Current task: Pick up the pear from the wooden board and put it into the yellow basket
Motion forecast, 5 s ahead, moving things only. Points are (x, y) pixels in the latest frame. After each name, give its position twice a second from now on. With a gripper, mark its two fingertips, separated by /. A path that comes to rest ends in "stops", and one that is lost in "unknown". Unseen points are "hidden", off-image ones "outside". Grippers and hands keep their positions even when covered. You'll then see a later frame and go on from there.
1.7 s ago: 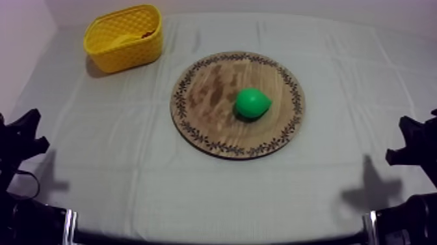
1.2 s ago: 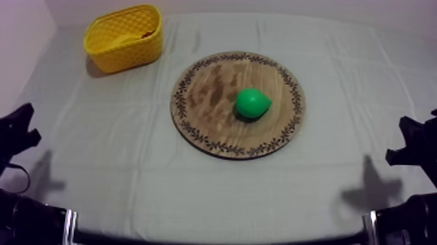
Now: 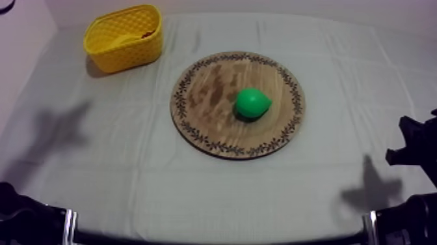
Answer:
green pear: (253, 103) (253, 103) (253, 103) (253, 103) (253, 103) (253, 103) (253, 103) (253, 103) (253, 103) (234, 88) (202, 62)
robot's left gripper: outside outside (232, 8)/(232, 8) (233, 21)/(244, 37) (215, 26)/(240, 67) (222, 52)/(243, 91) (226, 74)/(247, 111) (235, 80)/(255, 113) (236, 88)/(255, 117) (233, 77)/(250, 101) (192, 54)/(212, 76)

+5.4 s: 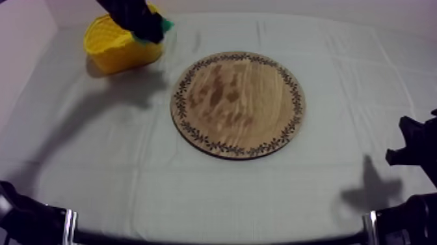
green pear: (151, 29) (122, 5) (121, 10) (130, 22) (138, 32) stops
robot's left gripper: (135, 27)/(157, 42) outside/(128, 5) (112, 26)/(134, 31) (109, 27)/(131, 31) (96, 19)/(128, 22) (79, 4)/(104, 5) outside (12, 5)/(12, 5) (20, 86)/(20, 86) (38, 117)/(38, 117) (39, 117)/(39, 117)

